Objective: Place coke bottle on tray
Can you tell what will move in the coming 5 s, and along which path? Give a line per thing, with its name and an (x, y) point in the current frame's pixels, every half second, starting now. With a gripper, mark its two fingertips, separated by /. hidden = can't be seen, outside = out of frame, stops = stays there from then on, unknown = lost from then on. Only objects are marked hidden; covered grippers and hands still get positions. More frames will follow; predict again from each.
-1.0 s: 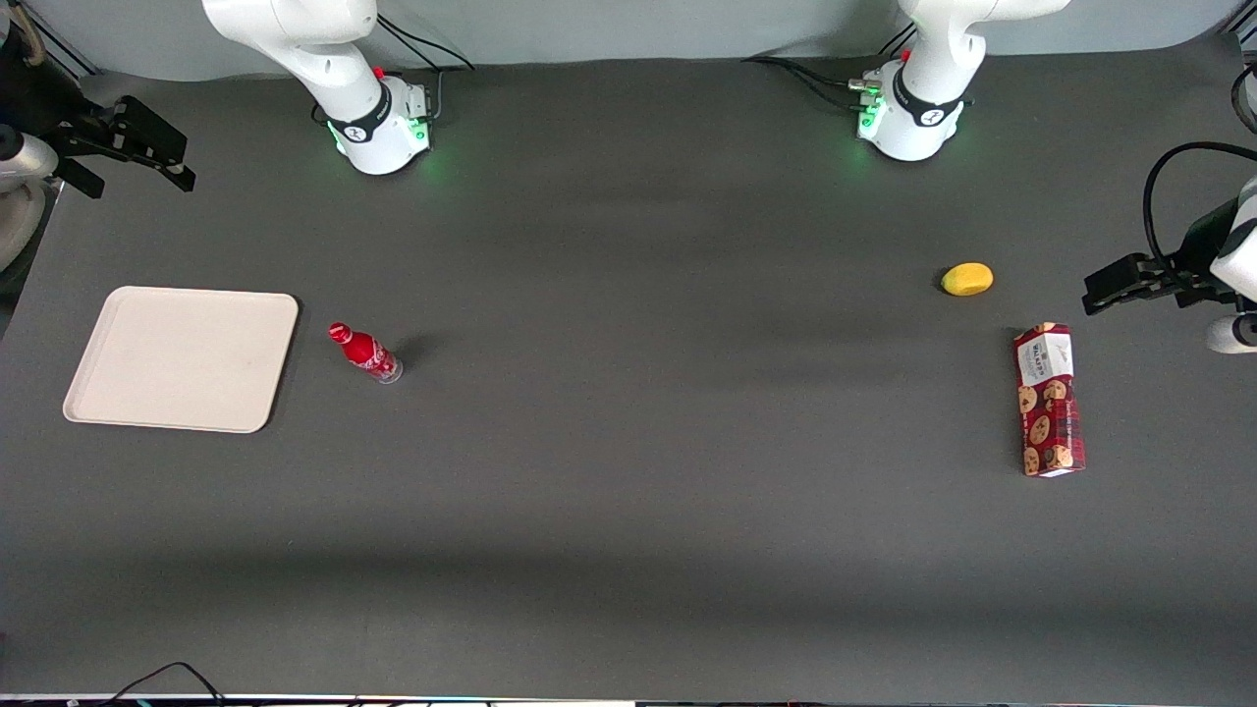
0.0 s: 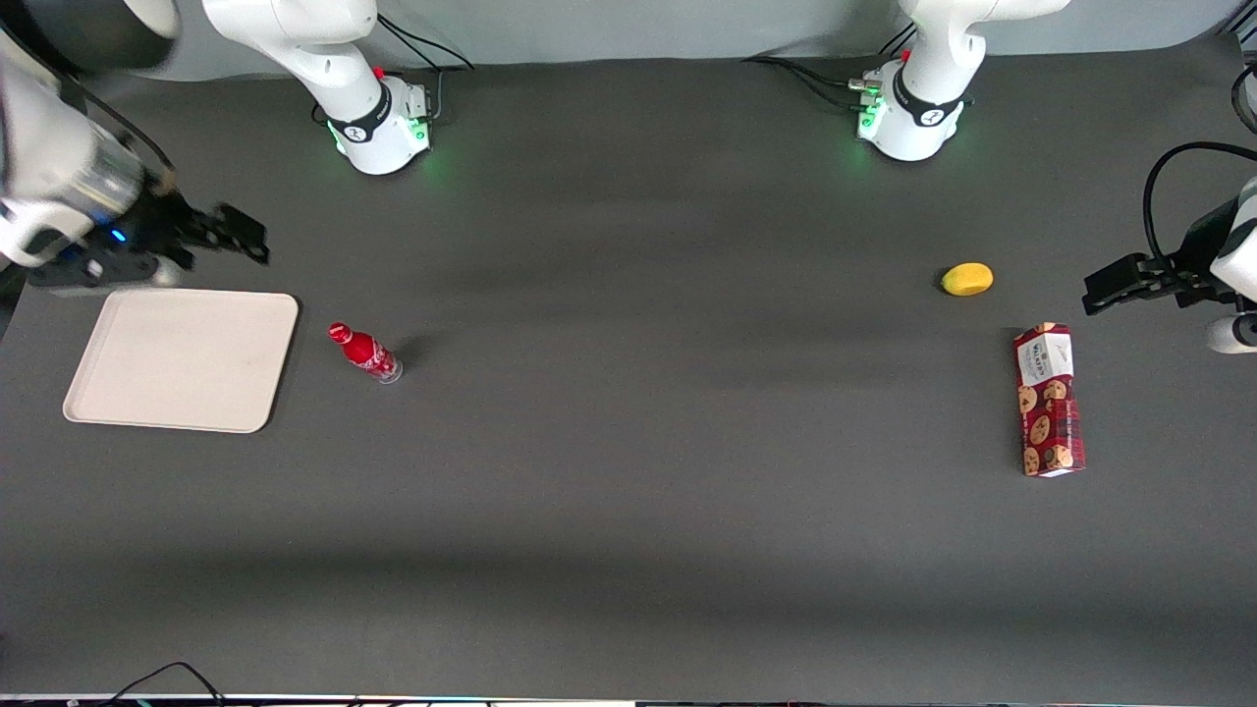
red coke bottle: (367, 355) (367, 355) (367, 355) (369, 355) (353, 342) (260, 273) (92, 248) (33, 262) (54, 296) (75, 329) (86, 344)
gripper: (194, 262)/(263, 256) (282, 327)/(338, 325) (306, 338)/(359, 338) (328, 338)/(359, 338) (339, 335)/(357, 335) (235, 261)/(259, 258) outside/(25, 193) outside (2, 313)/(23, 302) (33, 328)/(51, 317) (38, 333)/(62, 319)

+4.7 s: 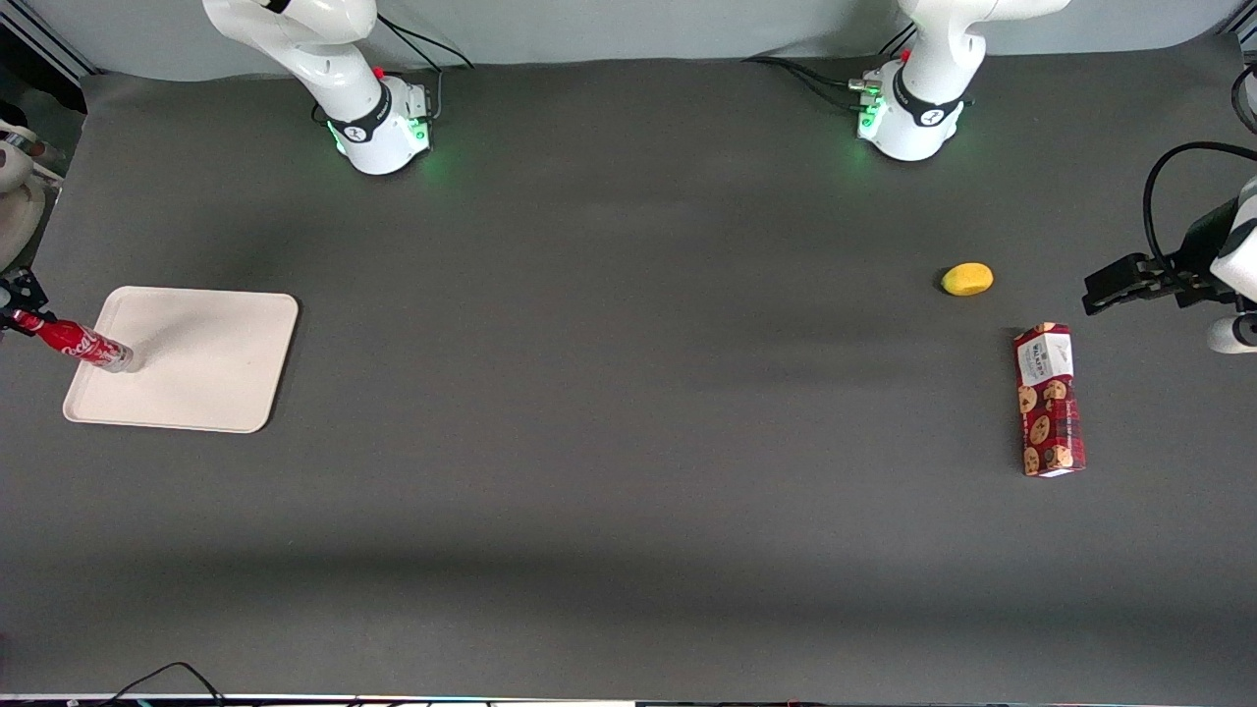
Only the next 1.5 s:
gripper: (38, 332)/(56, 321) (27, 339)/(67, 315) outside/(26, 290) outside/(67, 235)

